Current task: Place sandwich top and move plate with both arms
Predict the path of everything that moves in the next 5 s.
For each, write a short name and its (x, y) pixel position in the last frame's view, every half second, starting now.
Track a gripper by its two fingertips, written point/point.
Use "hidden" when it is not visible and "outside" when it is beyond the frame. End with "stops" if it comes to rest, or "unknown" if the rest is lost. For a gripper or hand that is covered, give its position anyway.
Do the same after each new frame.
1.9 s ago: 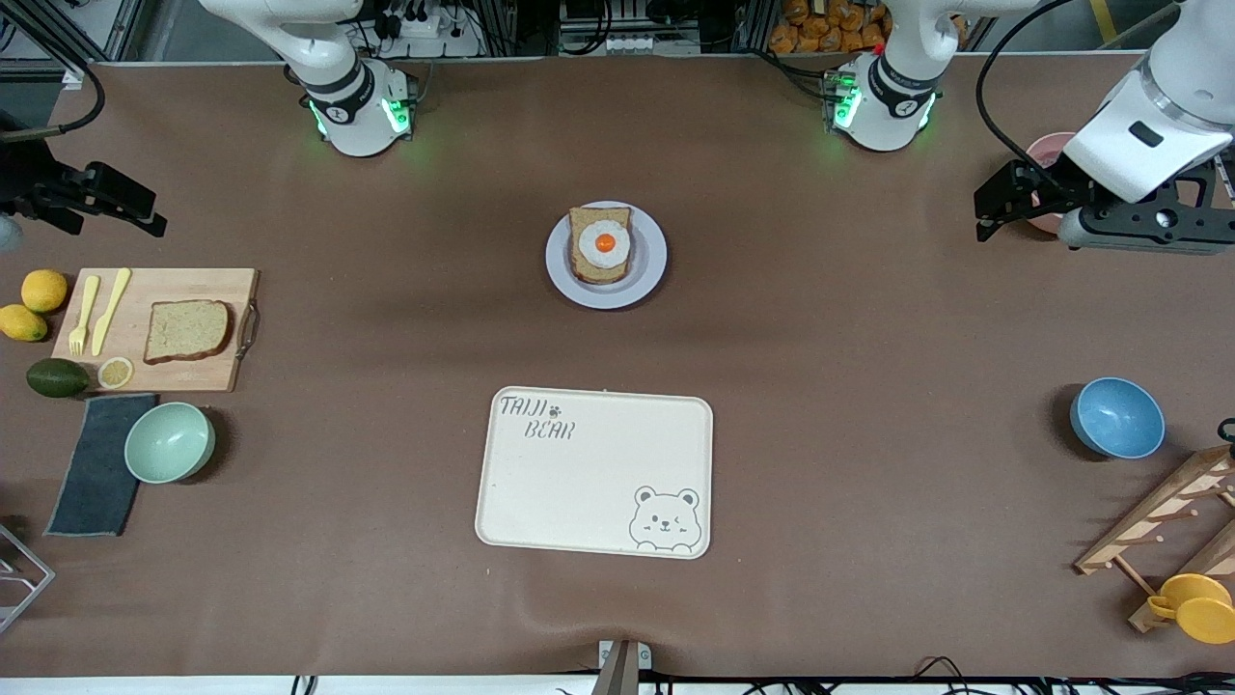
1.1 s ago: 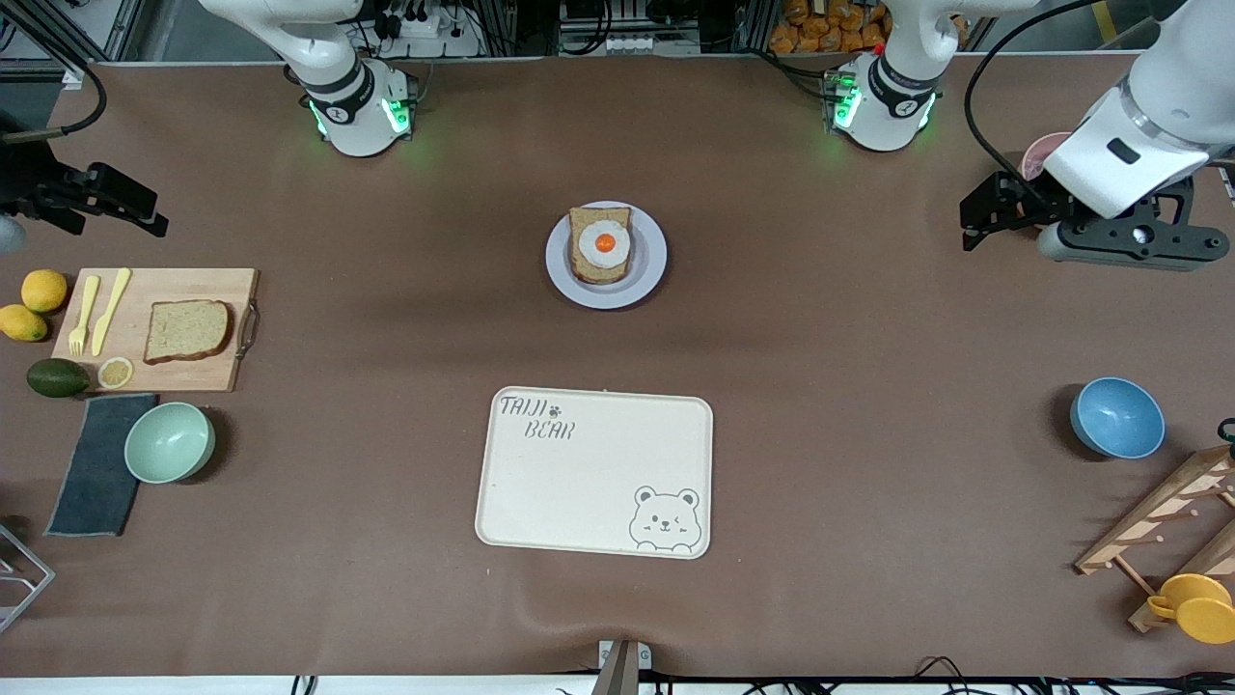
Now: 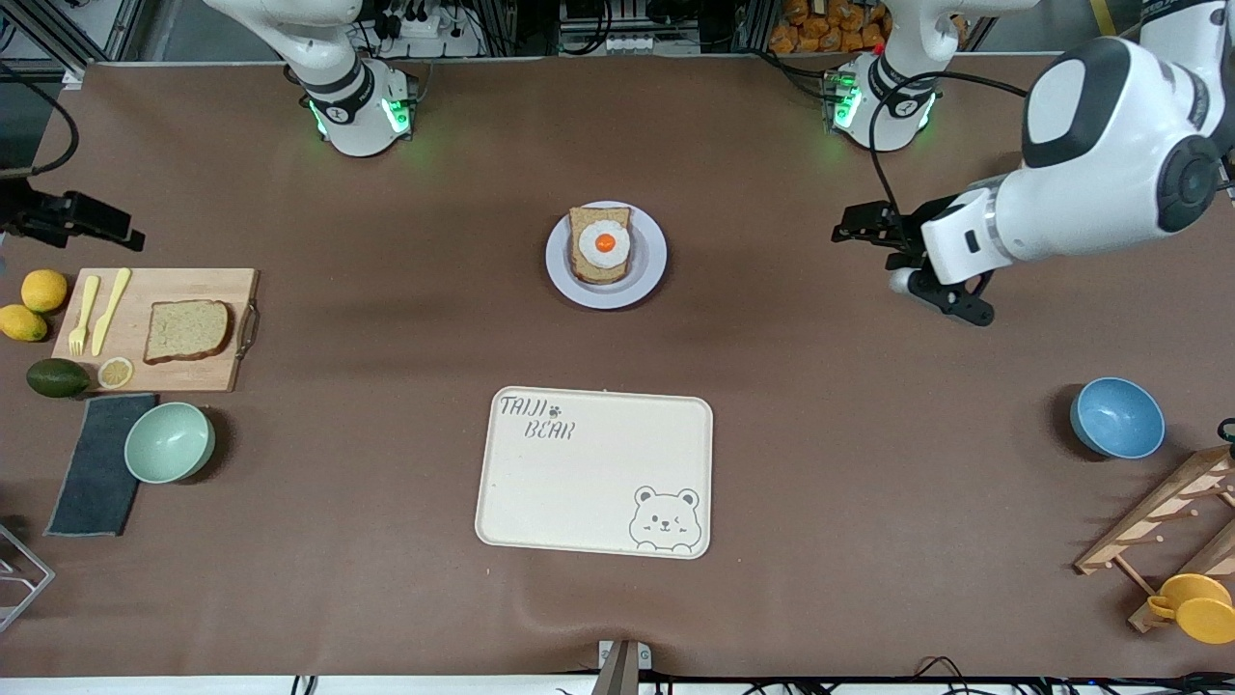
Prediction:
plain bread slice: (187, 330) (187, 330) (187, 330) (187, 330) (187, 330) (187, 330) (187, 330) (189, 332) (202, 325) (261, 327) (329, 323)
robot's left gripper: (835, 236)/(884, 261) (799, 218)/(841, 247) (770, 211)/(807, 241) (750, 211)/(785, 242) (736, 213)/(771, 242) (718, 214)/(751, 242) (705, 217)/(737, 243) (696, 221)/(728, 246) stops
robot's right gripper: (70, 241)/(139, 244) (65, 268)/(121, 269) (71, 293)/(114, 293) (95, 314)/(131, 310) (116, 322)/(142, 316) (133, 330)/(155, 323) (152, 332)/(159, 329) (153, 333)/(155, 333) (160, 325)/(161, 325) (210, 325)/(211, 325) (294, 328)/(295, 327)

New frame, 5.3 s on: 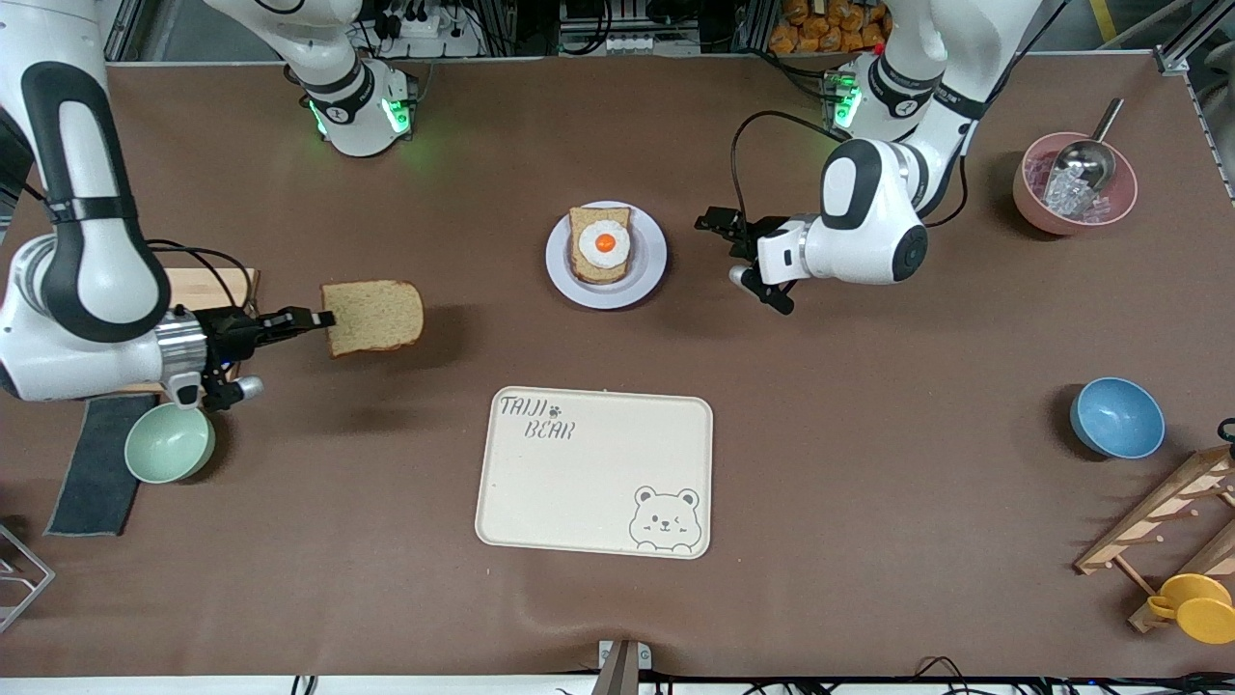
plain bread slice: (372, 317) (449, 308) (513, 287) (565, 258) (588, 244) stops
robot's left gripper: (696, 224)/(728, 249) (685, 222)/(716, 245) (675, 223)/(706, 245) (673, 224)/(704, 245) (661, 225)/(691, 245) (654, 232)/(683, 252) (650, 242)/(680, 260) (640, 242)/(668, 260) (639, 241)/(667, 260) (639, 241)/(662, 256) (641, 249)/(643, 251)
robot's right gripper: (330, 318)/(332, 317) (412, 309)/(414, 308) (489, 287)/(491, 287) (531, 256)/(533, 255) (557, 234)/(559, 234) (561, 234)/(568, 232) (538, 245)/(573, 238) (497, 268)/(538, 262) (413, 290)/(455, 288) (322, 303)/(366, 304) (229, 301)/(280, 301)

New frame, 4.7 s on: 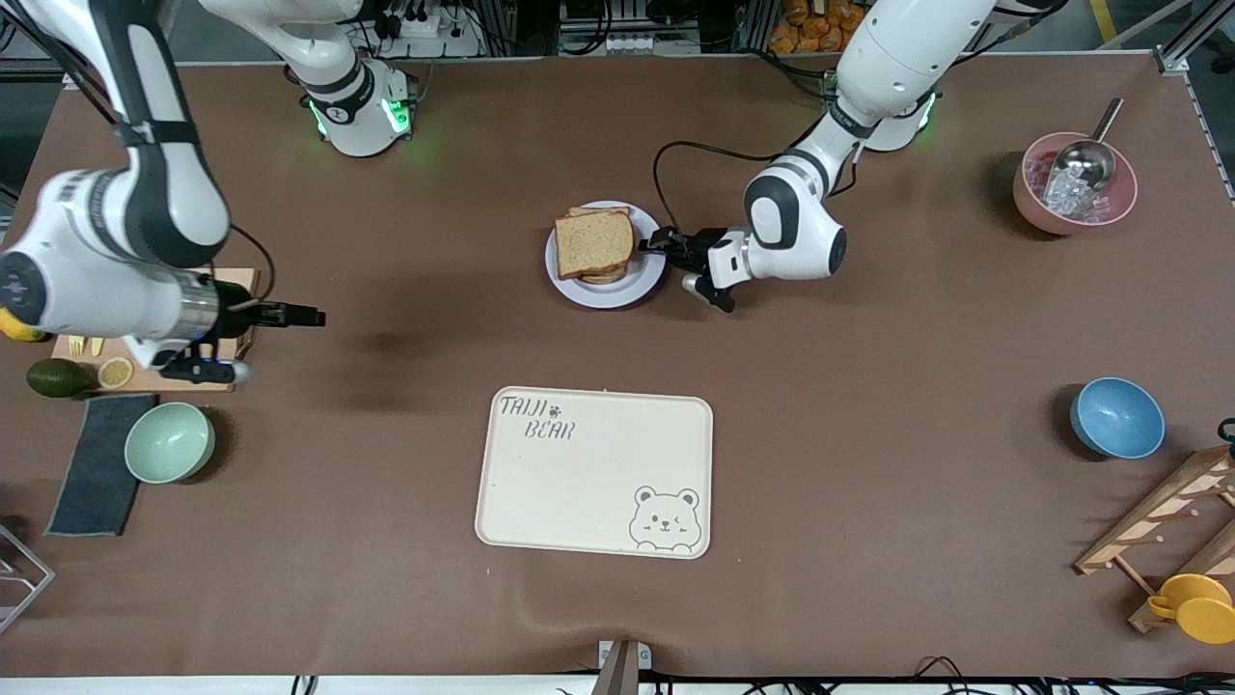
plain bread slice: (594, 243) (597, 249) (593, 270) (590, 323) (586, 393) (569, 444) (569, 457) stops
round white plate: (606, 255) (607, 264) (605, 285) (608, 335) (606, 400) (591, 447) (588, 459) (589, 461) (590, 470) stops
bread slice with fried egg: (600, 245) (601, 253) (597, 274) (596, 325) (591, 390) (574, 437) (573, 448) stops
robot's left gripper: (638, 246)/(650, 255) (640, 251)/(643, 253) (648, 277)/(651, 279) (644, 312)/(646, 313) (645, 375)/(648, 375) (616, 418)/(619, 417) (617, 428)/(620, 427) (613, 436)/(627, 430) (638, 460)/(666, 450) (716, 448)/(754, 448) (795, 420)/(840, 431)
robot's right gripper: (276, 316)/(323, 318) (172, 276)/(231, 275) (105, 251)/(174, 251) (88, 266)/(160, 270) stops

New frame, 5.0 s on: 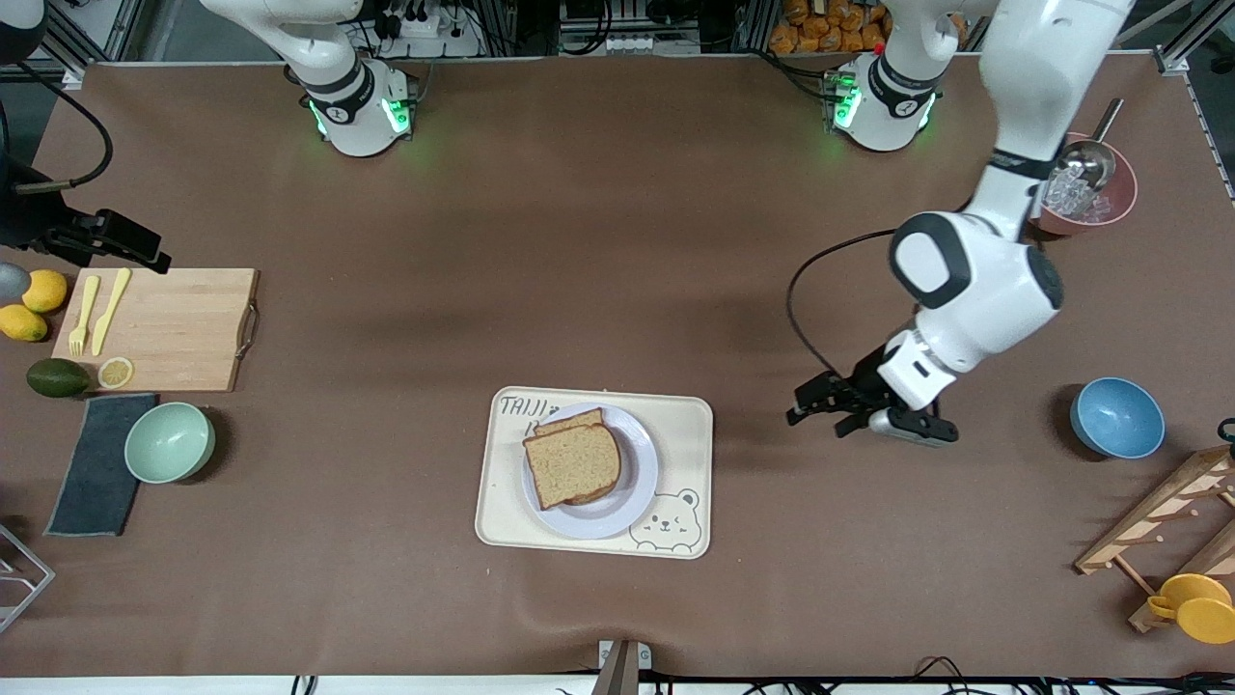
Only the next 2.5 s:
robot's left gripper: (790, 422)/(833, 433) (865, 368)/(920, 382) (913, 306)/(979, 308) (983, 274)/(1062, 278) (992, 249)/(1073, 257) (990, 237)/(1070, 246)

